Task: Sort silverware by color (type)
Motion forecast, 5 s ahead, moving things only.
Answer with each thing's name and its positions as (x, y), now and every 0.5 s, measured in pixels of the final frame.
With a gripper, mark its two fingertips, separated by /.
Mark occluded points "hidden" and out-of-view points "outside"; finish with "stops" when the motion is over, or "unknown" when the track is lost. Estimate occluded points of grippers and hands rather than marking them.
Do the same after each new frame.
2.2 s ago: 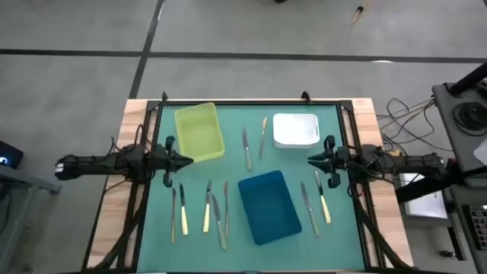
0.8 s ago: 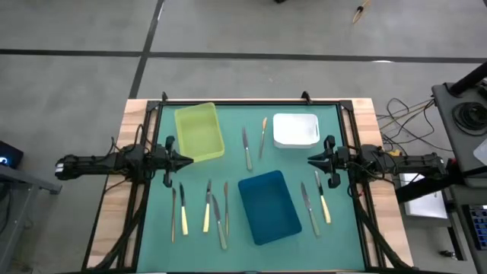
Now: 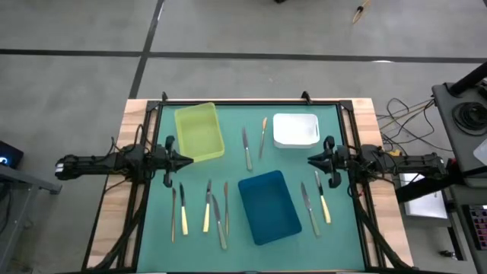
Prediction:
yellow-handled knife: (323, 198) (323, 198) (323, 198) (323, 198) (323, 198) (323, 198) (323, 198) (320, 193) (317, 188) (310, 182) (291, 174)
robot's left gripper: (194, 161)/(194, 161) (180, 134)/(180, 134) (189, 134)/(189, 134) (197, 130)/(197, 130) (195, 125)/(195, 125) (196, 125)/(196, 125) (196, 125)/(196, 125) (197, 125)/(197, 125) (197, 125)/(197, 125) (197, 125)/(197, 125) (201, 126)/(201, 126)
robot's right gripper: (305, 164)/(304, 162) (307, 162)/(307, 160) (299, 160)/(300, 159) (315, 178)/(316, 177) (327, 203)/(329, 202) (324, 204)/(327, 202) (321, 200)/(328, 197) (322, 198)/(325, 196) (321, 195)/(322, 195) (310, 182)/(311, 181) (288, 176)/(289, 175)

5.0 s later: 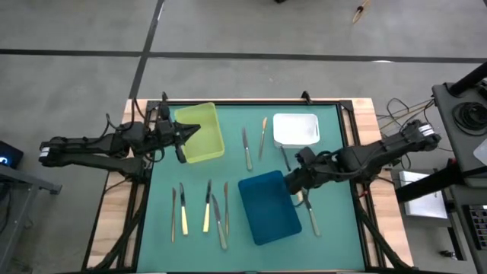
yellow-handled knife: (291, 174) (270, 192) (262, 209) (263, 209) (263, 209) (263, 208) (264, 213) stops
robot's left gripper: (201, 126)/(201, 126) (197, 125)/(197, 125) (196, 126)/(196, 126) (194, 125)/(194, 125) (193, 125)/(193, 125) (193, 125)/(193, 125) (194, 128)/(194, 128) (199, 138)/(199, 138) (205, 167)/(205, 167) (197, 186)/(197, 186) (190, 203)/(190, 203)
robot's right gripper: (288, 176)/(289, 175) (269, 194)/(270, 194) (261, 209)/(262, 209) (262, 208)/(263, 208) (262, 209)/(264, 208) (260, 207)/(264, 206) (257, 202)/(262, 199) (260, 175)/(262, 170) (269, 159)/(270, 155) (275, 156)/(276, 153) (274, 159)/(274, 156)

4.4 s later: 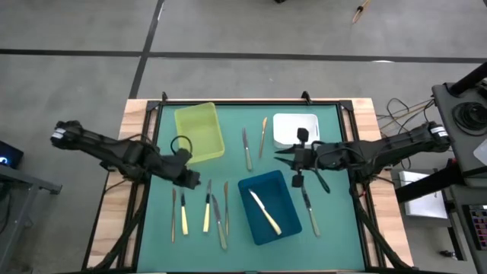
robot's left gripper: (199, 184)/(199, 184) (193, 199)/(193, 199) (180, 206)/(180, 206) (179, 206)/(179, 206) (177, 204)/(177, 204) (178, 206)/(178, 206) (172, 208)/(176, 210) stops

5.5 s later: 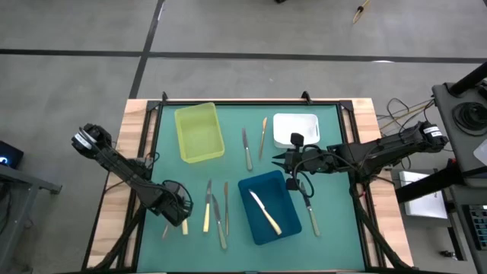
slim copper knife: (172, 213) (169, 212) (180, 191) (186, 157) (193, 135) (203, 135) stops
robot's left gripper: (173, 208)/(174, 208) (171, 205)/(171, 205) (182, 184)/(182, 184) (188, 148)/(188, 148) (190, 128)/(190, 128) (190, 122)/(190, 122) (194, 122)/(194, 122) (198, 126)/(198, 126) (200, 135)/(200, 135) (202, 140)/(202, 140) (203, 139)/(203, 139)
robot's right gripper: (272, 162)/(272, 159) (273, 162)/(273, 159) (272, 161)/(272, 158) (267, 151)/(267, 148) (267, 135)/(268, 132) (266, 129)/(266, 126) stops

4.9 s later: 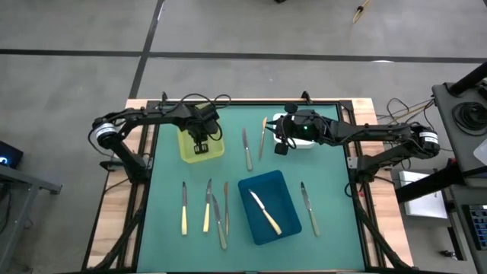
robot's right gripper: (265, 126)/(266, 124) (266, 127)/(266, 124) (266, 127)/(266, 124) (266, 127)/(266, 124) (266, 127)/(267, 124) (268, 129)/(268, 126) (265, 125)/(266, 122) (261, 118)/(262, 115) (261, 115)/(262, 112) (264, 111)/(265, 108) (264, 111)/(265, 108)

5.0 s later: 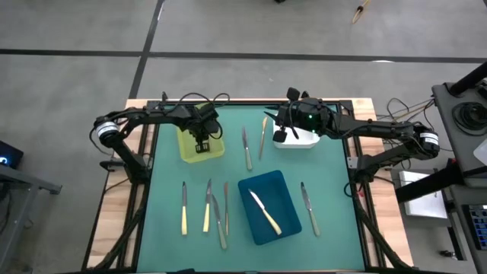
robot's left gripper: (206, 138)/(206, 138) (211, 139)/(211, 139) (212, 135)/(212, 135) (213, 126)/(213, 126) (223, 118)/(223, 118) (226, 130)/(226, 130) (226, 137)/(226, 137) stops
robot's right gripper: (264, 111)/(265, 108) (265, 113)/(266, 110) (265, 113)/(266, 110) (265, 112)/(266, 109) (262, 117)/(264, 115) (275, 149)/(276, 147) (298, 176)/(300, 174) (305, 197)/(307, 195) (312, 205)/(314, 204) (310, 214)/(318, 208) (309, 214)/(318, 209)

